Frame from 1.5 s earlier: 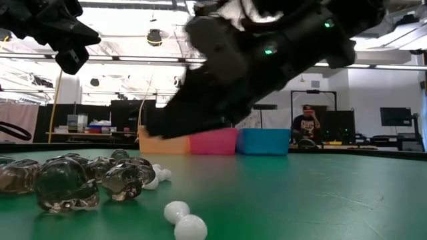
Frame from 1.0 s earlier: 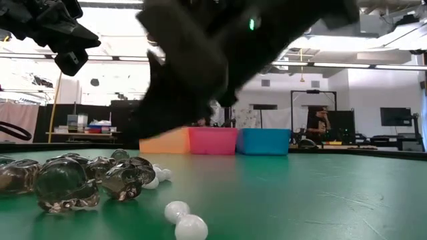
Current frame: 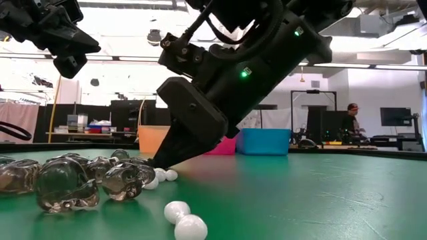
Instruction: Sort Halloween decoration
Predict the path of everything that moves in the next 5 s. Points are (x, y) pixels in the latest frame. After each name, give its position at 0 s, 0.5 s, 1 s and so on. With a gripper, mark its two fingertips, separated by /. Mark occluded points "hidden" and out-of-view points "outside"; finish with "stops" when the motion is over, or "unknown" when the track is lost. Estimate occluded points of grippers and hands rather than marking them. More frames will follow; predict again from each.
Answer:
small white toy bone: hidden hidden (146, 166) hidden hidden (147, 165) (178, 160) (203, 157) (207, 157) hidden hidden
smoky translucent toy skull: (120, 158) (120, 158) (120, 158) (120, 158) (120, 158) (111, 158) (105, 158) stops
robot's right gripper: (155, 167)/(164, 163) (152, 163)/(157, 159) (125, 120)/(128, 118) (123, 132)/(130, 135) (143, 175)/(147, 170) (148, 175)/(148, 175) (167, 144)/(167, 144) (202, 94)/(202, 94) (201, 97)/(202, 98) (211, 117)/(214, 120) (198, 156)/(205, 156)

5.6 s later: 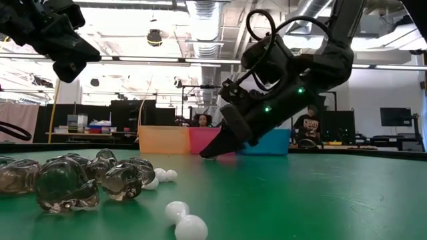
small white toy bone: (209, 157) (173, 151) (145, 150) (117, 149) (105, 148) stops
robot's left gripper: (98, 60)/(98, 58) (98, 59)/(98, 57) (98, 60)/(97, 58) (97, 92)/(97, 92) (107, 118)/(107, 118) (111, 138)/(111, 138) (104, 145)/(104, 145) (113, 146)/(113, 146) (110, 129)/(110, 129) (109, 129)/(109, 129) (107, 139)/(107, 139)
robot's right gripper: (211, 170)/(211, 170) (209, 116)/(210, 116) (226, 90)/(227, 91) (214, 68)/(214, 68) (211, 60)/(211, 61) (210, 58)/(211, 58) (209, 53)/(210, 53) (208, 47)/(208, 48) (207, 45)/(208, 46) (206, 38)/(206, 39) (205, 33)/(206, 34)

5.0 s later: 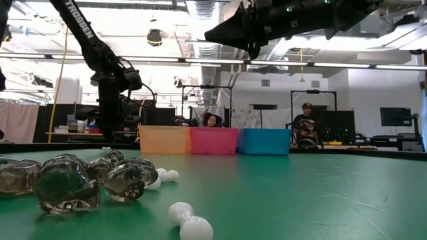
robot's left gripper: (107, 139)/(107, 139) (112, 145)/(112, 145) (133, 143)/(133, 143) (108, 128)/(108, 128) (103, 145)/(103, 145) (93, 146)/(93, 146) (117, 119)/(117, 119) (104, 143)/(104, 143) (92, 142)/(92, 142) (95, 136)/(95, 136) (92, 145)/(92, 145)

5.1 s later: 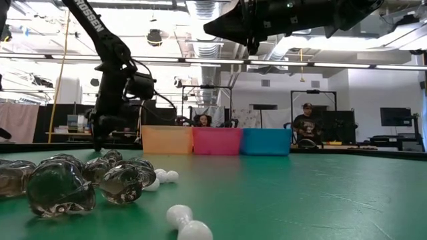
robot's left gripper: (93, 147)/(93, 147) (115, 124)/(115, 124) (106, 142)/(106, 142) (95, 148)/(95, 148) (103, 125)/(103, 125) (96, 148)/(96, 148) (104, 151)/(104, 151) (103, 113)/(103, 113) (94, 20)/(94, 20) (81, 10)/(81, 10) (81, 15)/(81, 15)
robot's right gripper: (204, 25)/(205, 26) (205, 26)/(205, 27) (205, 26)/(205, 27) (205, 26)/(205, 27) (205, 27)/(205, 28) (205, 28)/(205, 29) (205, 29)/(205, 30) (203, 35)/(204, 36) (130, 81)/(138, 85) (81, 117)/(101, 117) (98, 128)/(118, 130)

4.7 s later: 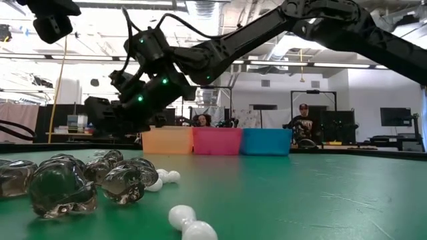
small white toy bone: (100, 153) (100, 153) (101, 153) (117, 154) (140, 156) (159, 157) (165, 157) stops
robot's left gripper: (80, 15)/(80, 15) (82, 16)/(82, 16) (83, 17)/(83, 17) (79, 24)/(79, 24) (77, 28)/(77, 28) (77, 28)/(77, 28) (77, 28)/(77, 28) (77, 30)/(77, 30) (78, 37)/(78, 37) (84, 38)/(84, 38) (84, 39)/(84, 39)
robot's right gripper: (93, 129)/(113, 129) (93, 137)/(114, 138) (98, 150)/(118, 150) (108, 131)/(125, 131) (139, 140)/(155, 139) (149, 159)/(165, 157) (155, 155)/(171, 151) (149, 93)/(153, 96) (184, 96)/(185, 98) (172, 141)/(173, 141) (161, 170)/(163, 168)

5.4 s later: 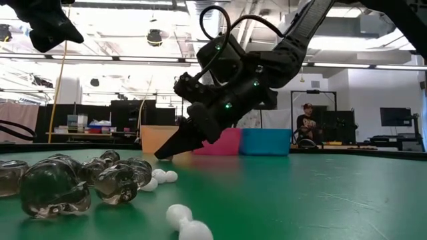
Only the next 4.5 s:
small white toy bone: (165, 157) (158, 141) (151, 151) (157, 152) (157, 152) (159, 152) (162, 153) hidden hidden (157, 165)
robot's left gripper: (83, 41)/(83, 41) (82, 41)/(82, 41) (83, 43)/(83, 43) (112, 106)/(112, 106) (152, 129)/(152, 129) (153, 147)/(153, 147) (166, 156)/(166, 156) (170, 140)/(170, 140) (130, 108)/(130, 108) (124, 94)/(124, 94)
robot's right gripper: (166, 172)/(166, 171) (173, 110)/(173, 110) (190, 86)/(192, 87) (187, 79)/(190, 81) (208, 49)/(211, 52) outside outside (235, 20)/(234, 26) (129, 120)/(145, 130) (94, 165)/(118, 163)

